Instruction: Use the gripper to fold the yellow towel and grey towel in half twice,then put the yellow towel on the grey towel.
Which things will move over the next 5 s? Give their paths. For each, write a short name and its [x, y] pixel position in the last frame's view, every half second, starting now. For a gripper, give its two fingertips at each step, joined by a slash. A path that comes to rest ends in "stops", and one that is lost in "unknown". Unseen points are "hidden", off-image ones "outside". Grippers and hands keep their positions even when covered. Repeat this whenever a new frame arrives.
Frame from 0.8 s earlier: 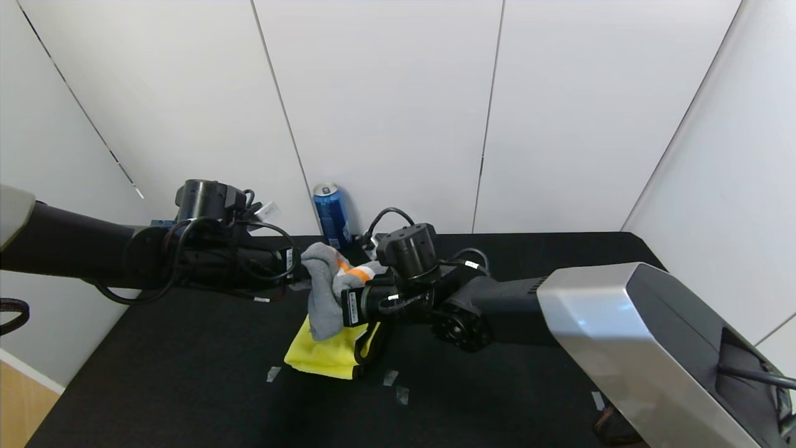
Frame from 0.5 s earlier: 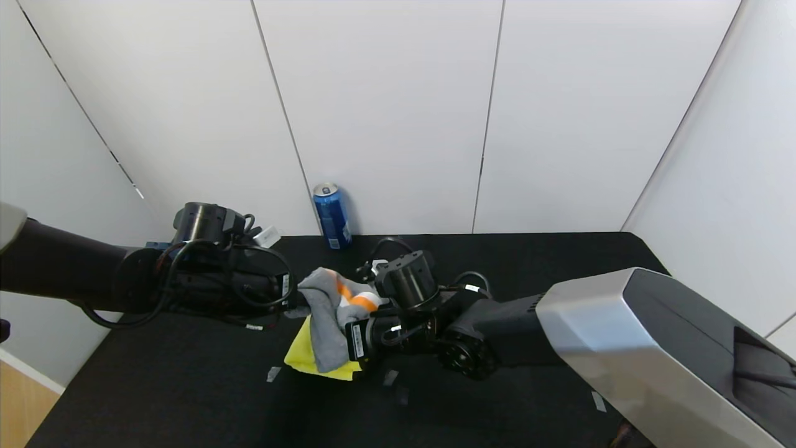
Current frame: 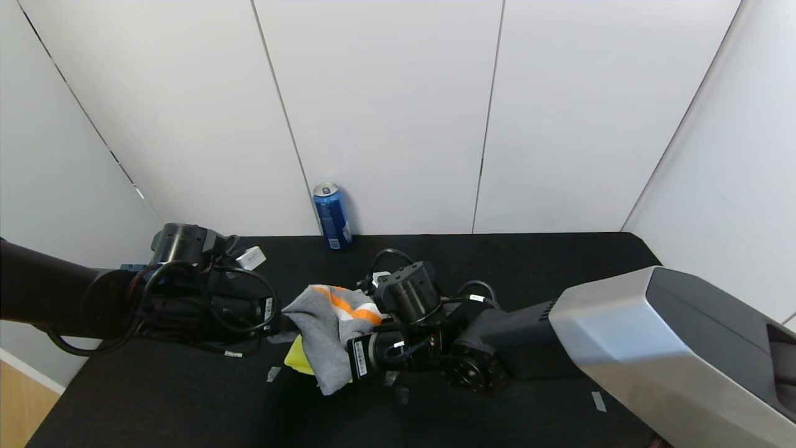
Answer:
robot's left gripper: [287, 322]/[290, 322] [276, 325]/[293, 321] [239, 314]/[273, 306] [220, 294]/[262, 284] [276, 285]/[317, 284] [330, 314]/[368, 316] [327, 323]/[363, 322] [312, 316]/[347, 312] [308, 317]/[342, 311] [294, 301]/[329, 294] [269, 284]/[308, 277]
robot's right gripper: [363, 356]/[367, 355] [358, 363]/[375, 358] [343, 374]/[381, 361] [335, 355]/[383, 340] [363, 316]/[413, 308] [395, 306]/[444, 304] [398, 305]/[447, 303] [396, 311]/[445, 308] [392, 312]/[442, 311] [391, 304]/[442, 303] [416, 302]/[471, 301]

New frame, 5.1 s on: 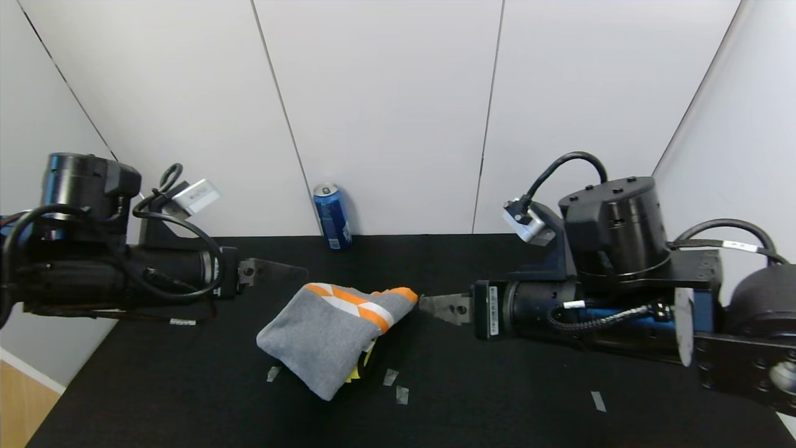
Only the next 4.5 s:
robot's left gripper: [264, 282]/[304, 276] [201, 307]/[244, 310] [100, 377]/[119, 427] outside outside outside outside outside outside outside
robot's right gripper: [424, 305]/[479, 302] [532, 330]/[586, 320] [677, 293]/[735, 302] outside outside outside outside outside outside outside

